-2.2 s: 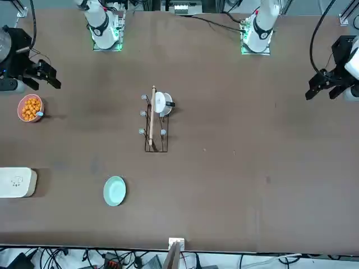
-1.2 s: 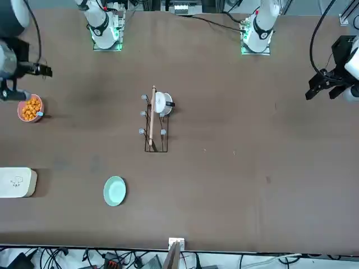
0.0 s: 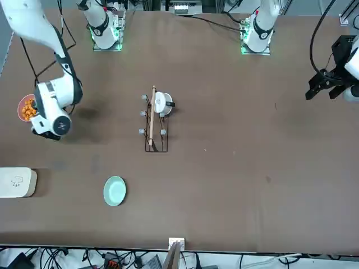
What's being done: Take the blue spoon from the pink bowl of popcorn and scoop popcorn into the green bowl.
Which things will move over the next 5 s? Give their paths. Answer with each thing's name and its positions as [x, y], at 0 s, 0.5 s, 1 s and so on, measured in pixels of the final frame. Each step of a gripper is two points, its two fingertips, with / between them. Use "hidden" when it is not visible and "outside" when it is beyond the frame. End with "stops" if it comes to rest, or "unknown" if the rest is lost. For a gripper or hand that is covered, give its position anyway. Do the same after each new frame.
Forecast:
left gripper: [36, 104]/[35, 114] [37, 108]/[36, 116] [38, 111]/[37, 115] [36, 112]/[36, 114] [37, 112]/[37, 114] [37, 112]/[37, 114] [36, 111]/[36, 114] [35, 111]/[35, 113] stops

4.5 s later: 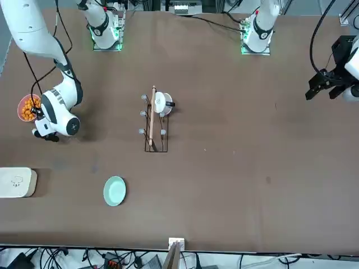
blue spoon: [35, 111] [34, 111] [34, 111] [33, 111] [32, 111] [31, 111] [30, 112] [32, 121] [37, 137] [42, 152] [46, 166]
popcorn piece: [27, 114] [27, 113] [26, 113] [26, 113] [25, 113] [25, 112] [24, 113] [25, 122] [29, 139] [33, 155] [39, 170]
popcorn piece: [27, 109] [27, 109] [27, 109] [26, 109] [26, 109] [25, 109] [25, 110] [27, 119] [30, 136] [34, 152] [39, 166]
popcorn piece: [30, 113] [29, 112] [29, 112] [29, 112] [29, 111] [27, 111] [27, 113] [29, 122] [33, 138] [37, 154] [43, 169]
left gripper: [34, 109]/[34, 112] [34, 109]/[34, 111] [35, 109]/[35, 111] [35, 108]/[35, 110] [34, 107]/[34, 109] [33, 106]/[33, 109] [33, 108]/[33, 111] [36, 117]/[36, 119] [42, 131]/[43, 133] [48, 145]/[49, 147] [52, 158]/[53, 160]

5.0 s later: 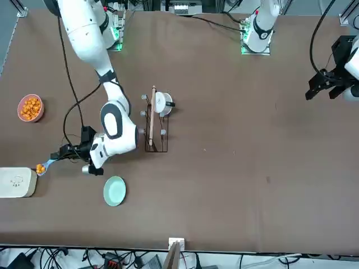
blue spoon: [46, 166] [64, 172] [83, 178] [93, 177] [103, 176] [110, 178] [115, 178] [118, 179] [119, 180] hidden hidden
popcorn piece: [39, 170] [58, 177] [77, 185] [87, 184] [98, 183] [107, 187] [113, 197] [117, 201] stops
popcorn piece: [39, 166] [58, 174] [77, 181] [87, 180] [98, 179] [105, 183] [109, 189] stops
popcorn piece: [43, 169] [61, 176] [80, 183] [90, 182] [100, 181] [107, 183] hidden hidden hidden hidden [120, 183]
left gripper: [52, 158]/[53, 160] [70, 163]/[71, 165] [87, 169]/[89, 170] [95, 168]/[97, 170] [104, 167]/[106, 168] [110, 168]/[113, 170] [114, 170]/[116, 171] [114, 171]/[117, 171] [114, 170]/[116, 171] [107, 168]/[109, 169] [94, 160]/[96, 161]

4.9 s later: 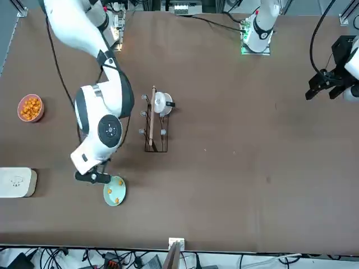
left gripper: [97, 163]/[99, 164] [85, 153]/[87, 154] [68, 144]/[70, 145] [52, 128]/[54, 129] [45, 123]/[48, 124] [42, 115]/[45, 116] [42, 106]/[44, 108] [42, 103]/[44, 105] [42, 102]/[45, 105] [43, 99]/[48, 109] [40, 99]/[48, 108]

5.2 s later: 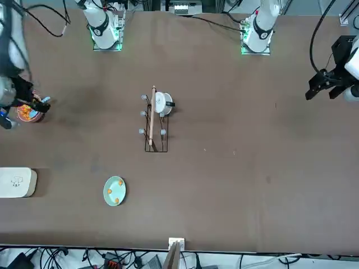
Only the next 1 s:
left gripper: [39, 99]/[49, 108] [45, 92]/[41, 95] [59, 90]/[36, 92]

